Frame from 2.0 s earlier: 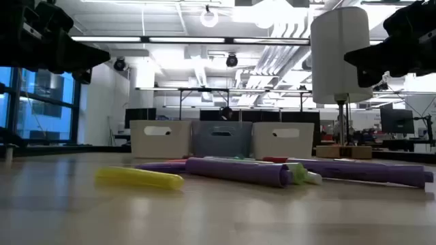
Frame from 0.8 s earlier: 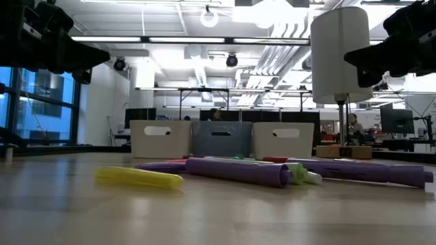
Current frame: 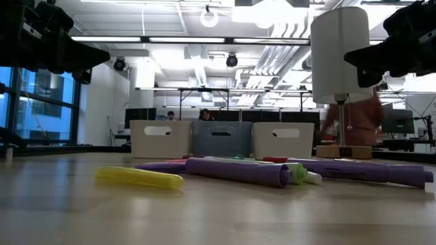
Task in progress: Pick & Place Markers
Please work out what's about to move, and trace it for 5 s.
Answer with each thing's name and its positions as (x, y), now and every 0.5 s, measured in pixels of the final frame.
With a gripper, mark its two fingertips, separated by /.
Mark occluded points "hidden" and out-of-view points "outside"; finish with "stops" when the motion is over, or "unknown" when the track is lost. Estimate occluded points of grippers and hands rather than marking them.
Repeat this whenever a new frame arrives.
orange highlighter: (353, 163) (353, 163) (353, 163) (353, 163) (353, 163) (353, 163) (353, 163) (353, 163) (354, 163) (365, 163) (369, 163)
robot's right gripper: (345, 57)/(345, 57) (345, 57)/(345, 57) (345, 57)/(345, 57) (345, 54)/(345, 54) (349, 83)/(349, 83) (356, 92)/(356, 92) (364, 126)/(370, 131) (356, 143)/(369, 149) (359, 158)/(371, 161) (359, 164)/(371, 165) (370, 171)/(374, 170)

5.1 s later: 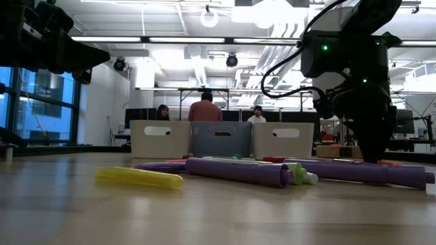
orange highlighter: (369, 163) (366, 155) (362, 147) (358, 140) (328, 100) (298, 60) (274, 36) (280, 71) (282, 103) (281, 117) hidden
robot's right gripper: (370, 171)/(374, 170) (372, 171)/(373, 171) (372, 168)/(372, 168) (359, 141)/(360, 142) (317, 105)/(318, 106) (281, 69)/(282, 71) (270, 27)/(270, 30) (276, 71)/(277, 73) (280, 109)/(281, 111) (276, 113)/(280, 116) (273, 108)/(280, 114)

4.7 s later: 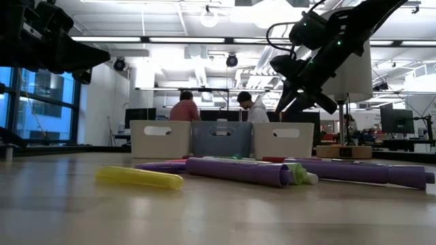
gray marker with dark cap: (354, 164) (354, 164) (354, 164) (354, 164) (354, 164) (354, 164) (356, 164) (359, 165) (360, 165) (338, 136) (304, 117)
robot's right gripper: (275, 113)/(281, 116) (276, 104)/(283, 111) (322, 101)/(331, 111) (355, 126)/(366, 132) (353, 140)/(364, 142) (363, 158)/(374, 158) (365, 172)/(376, 171) (368, 178)/(375, 177) (371, 178)/(373, 178) (343, 144)/(345, 144) (275, 78)/(276, 80)

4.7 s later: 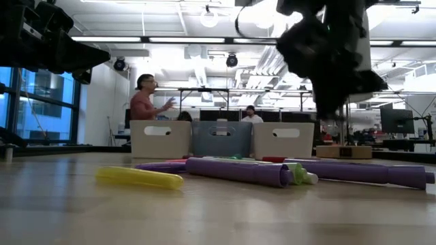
gray marker with dark cap: (324, 117) (290, 117) (255, 117) (234, 117) hidden hidden hidden hidden hidden hidden hidden
robot's right gripper: (318, 117)/(320, 118) (253, 73)/(254, 74) (228, 97)/(230, 98) (226, 110)/(232, 113) (222, 87)/(229, 93) (228, 72)/(232, 80) (253, 91)/(255, 95) (253, 124)/(253, 125) (295, 146)/(294, 144) (312, 161)/(308, 158) (317, 167)/(314, 165)

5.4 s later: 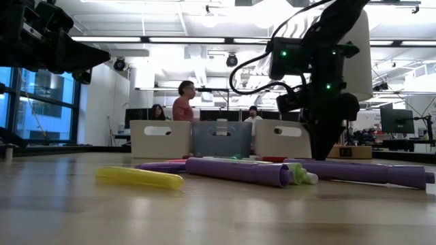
gray marker with red cap: (301, 161) (301, 161) (301, 159) (295, 144) (263, 109) (229, 84) (222, 96) (224, 109) hidden hidden hidden
robot's right gripper: (318, 167)/(315, 166) (317, 167)/(317, 167) (317, 165)/(317, 165) (312, 150)/(311, 150) (277, 108)/(277, 108) (231, 85)/(232, 86) (218, 97)/(218, 98) (220, 105)/(221, 105) (219, 116)/(220, 117) (217, 115)/(223, 119) (211, 90)/(217, 96)

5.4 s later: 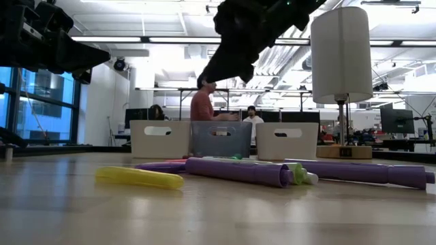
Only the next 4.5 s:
pink highlighter: (193, 163) (193, 163) (193, 163) (193, 163) (193, 163) (193, 162) (191, 161) (197, 147) (213, 113) (222, 93)
robot's right gripper: (204, 73)/(206, 79) (212, 80)/(211, 83) (211, 94)/(206, 96) (203, 143)/(195, 141) (212, 163)/(203, 162) (216, 171)/(208, 168) (211, 169)/(210, 168) (198, 149)/(198, 149) (218, 110)/(218, 110) (254, 97)/(254, 98)

